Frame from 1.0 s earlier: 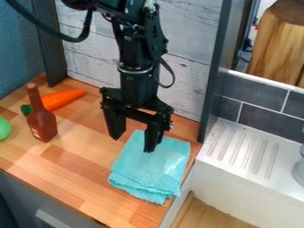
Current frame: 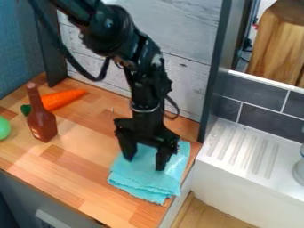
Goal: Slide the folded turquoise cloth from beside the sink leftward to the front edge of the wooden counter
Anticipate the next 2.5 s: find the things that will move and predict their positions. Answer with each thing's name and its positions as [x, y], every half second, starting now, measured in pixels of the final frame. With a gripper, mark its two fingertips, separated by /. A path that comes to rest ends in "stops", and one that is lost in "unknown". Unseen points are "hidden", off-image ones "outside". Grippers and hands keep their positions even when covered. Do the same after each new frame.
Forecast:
folded turquoise cloth: [150, 166] [137, 166] [115, 167] [84, 173] [71, 196] [74, 196]
black robot gripper: [130, 161]/[160, 170] [115, 166]/[146, 177] [93, 166]/[124, 178] [62, 172]/[93, 182] [51, 189]/[80, 201] [77, 156]/[107, 171]

